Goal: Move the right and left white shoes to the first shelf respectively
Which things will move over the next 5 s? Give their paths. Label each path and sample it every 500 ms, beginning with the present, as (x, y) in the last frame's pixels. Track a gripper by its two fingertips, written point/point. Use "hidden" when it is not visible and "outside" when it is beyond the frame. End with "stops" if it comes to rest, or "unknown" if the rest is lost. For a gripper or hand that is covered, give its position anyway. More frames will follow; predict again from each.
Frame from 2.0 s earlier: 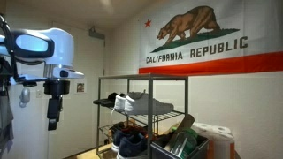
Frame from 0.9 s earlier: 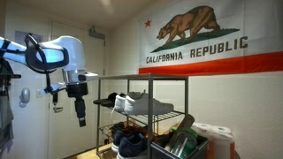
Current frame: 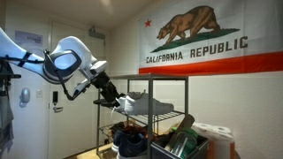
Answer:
white sneaker: (146, 105) (146, 105) (146, 105) (146, 105) (145, 105) (141, 106) (124, 104) (106, 102) (94, 88) (89, 64) (109, 52)
gripper: (118, 105)/(119, 98) (127, 98)/(128, 91) (129, 103)/(131, 95) (130, 106)/(132, 98) (134, 106)/(135, 102) (133, 105)/(133, 104) (125, 103)/(125, 102) (100, 96)/(101, 96) (80, 73)/(81, 74) (79, 47)/(80, 48) (99, 33)/(99, 34)

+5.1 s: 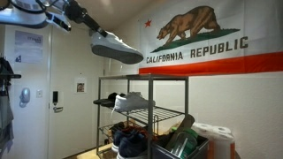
white sneaker: (115, 49) (135, 62) (142, 66) stops
gripper: (107, 35)/(107, 36) (132, 55)/(132, 55) (139, 55)/(140, 55) (131, 45)/(133, 48) (114, 38)/(118, 45) (98, 47)/(100, 55) (95, 77)/(94, 81) (101, 100)/(97, 101) (112, 105)/(108, 102) (120, 101)/(117, 97) (123, 95)/(119, 90)

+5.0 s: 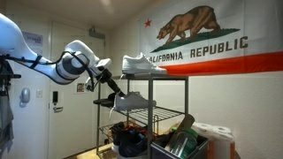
white sneaker: (134, 102) (134, 102) (134, 102) (134, 102) (132, 102) (125, 102) (110, 99) (96, 89) (92, 74) (93, 61) (99, 55)
gripper: (123, 95)/(119, 90) (125, 95)/(122, 90) (124, 102)/(121, 96) (125, 102)/(124, 99) (124, 100)/(124, 100) (118, 101)/(118, 100) (101, 92)/(101, 92) (90, 74)/(90, 74) (88, 58)/(88, 58) (90, 42)/(90, 42) (101, 34)/(101, 35)

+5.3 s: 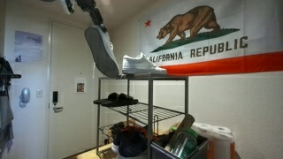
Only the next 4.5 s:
white sneaker: (103, 51) (113, 51) (124, 51) (135, 56) (137, 61) (135, 64) (132, 66) stops
gripper: (106, 32)/(106, 32) (112, 28)/(112, 28) (122, 37)/(122, 37) (135, 43)/(134, 43) (136, 53)/(136, 53) (127, 59)/(127, 59) (124, 61)/(123, 62) (121, 60)/(121, 61) (118, 48)/(118, 49) (114, 39)/(114, 44)

